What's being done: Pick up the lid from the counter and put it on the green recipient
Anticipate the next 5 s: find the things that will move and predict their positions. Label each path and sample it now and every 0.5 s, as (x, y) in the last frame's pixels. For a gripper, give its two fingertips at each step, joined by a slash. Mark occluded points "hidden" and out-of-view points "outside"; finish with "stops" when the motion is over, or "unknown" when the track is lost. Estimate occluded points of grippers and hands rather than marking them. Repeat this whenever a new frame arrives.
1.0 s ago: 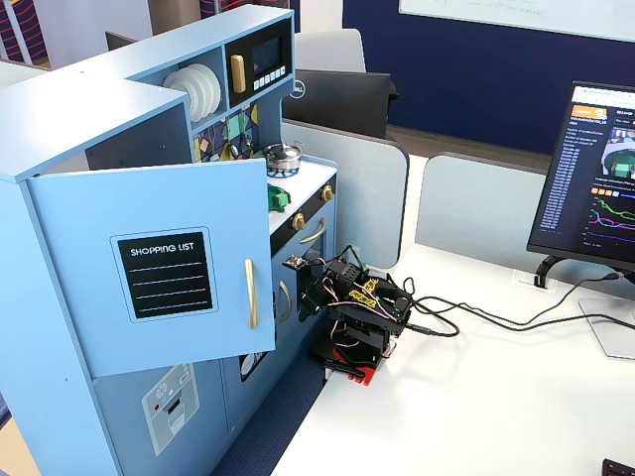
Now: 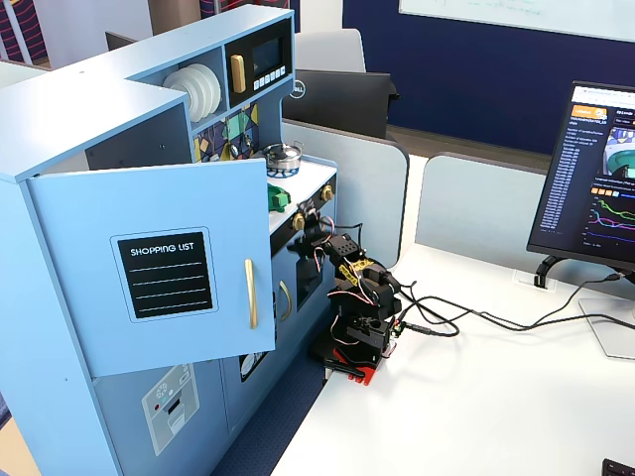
green lid: (266, 195) (266, 195) (266, 195) (266, 195) (266, 195) (262, 190) (248, 176) (226, 168) hidden hidden hidden
black robot gripper: (287, 248)/(291, 248) (273, 216)/(278, 215) (268, 210)/(281, 205) (264, 206)/(279, 198) (260, 204)/(276, 197) (261, 199)/(271, 194) (253, 185)/(261, 180) (240, 178)/(248, 173) (232, 188)/(240, 183) (226, 199)/(234, 194) (223, 201)/(236, 194)

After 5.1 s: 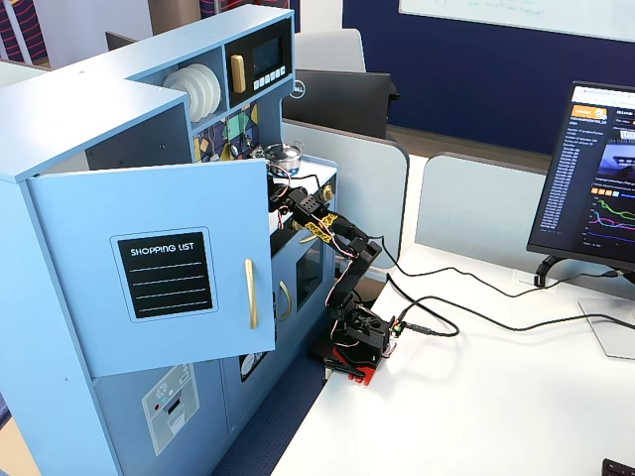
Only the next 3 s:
black robot gripper: (222, 201)/(237, 193) (223, 196)/(238, 188) (245, 196)/(257, 191) (271, 267)/(277, 264) (292, 315)/(296, 316) (298, 322)/(301, 323) (299, 323)/(302, 324)

